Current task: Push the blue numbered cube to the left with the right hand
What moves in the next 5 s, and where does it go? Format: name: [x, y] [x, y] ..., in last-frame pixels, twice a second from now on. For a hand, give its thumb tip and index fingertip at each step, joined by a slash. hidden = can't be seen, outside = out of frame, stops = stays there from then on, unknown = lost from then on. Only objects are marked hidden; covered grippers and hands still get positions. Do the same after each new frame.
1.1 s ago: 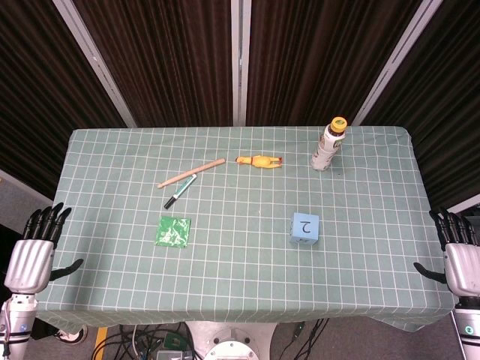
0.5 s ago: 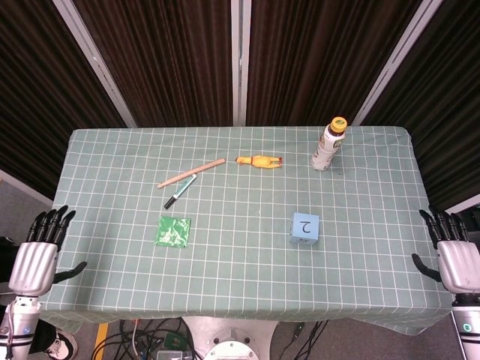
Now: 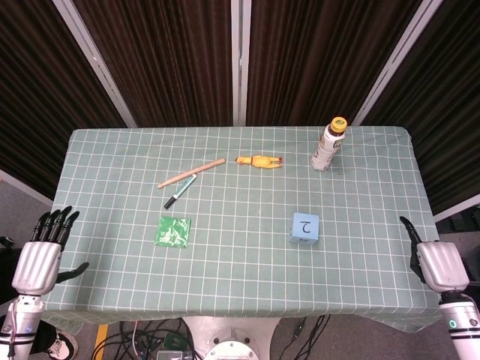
blue numbered cube: [305, 229] [305, 229] [304, 229] [300, 227] [292, 223] [285, 227] [283, 229] [281, 240] [275, 245] [281, 248] [284, 251]
left robot hand: [89, 264]/[79, 212] [87, 265]/[78, 213] [81, 265]/[71, 214] [79, 265]/[68, 213] [73, 265]/[61, 213] [68, 265]/[53, 214] [67, 266]/[52, 214] [64, 266]/[48, 214] stops
right robot hand: [412, 265]/[401, 218] [375, 261]/[355, 221] [344, 253]/[323, 220] [332, 246]/[312, 216] [318, 233]/[300, 207] [305, 232]/[287, 209] [297, 233]/[278, 210] [286, 238]/[269, 220] [276, 254]/[259, 241] [278, 259]/[265, 250] [291, 256]/[278, 245]

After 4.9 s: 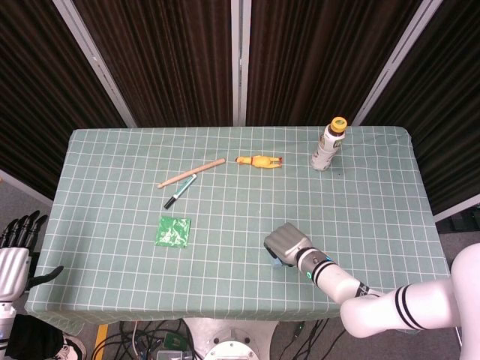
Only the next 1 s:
left robot hand: [63, 267]/[47, 216] [65, 267]/[49, 214] [71, 265]/[57, 214]
right robot hand: [283, 260]/[271, 253] [322, 238]/[305, 214] [420, 248]/[425, 204]

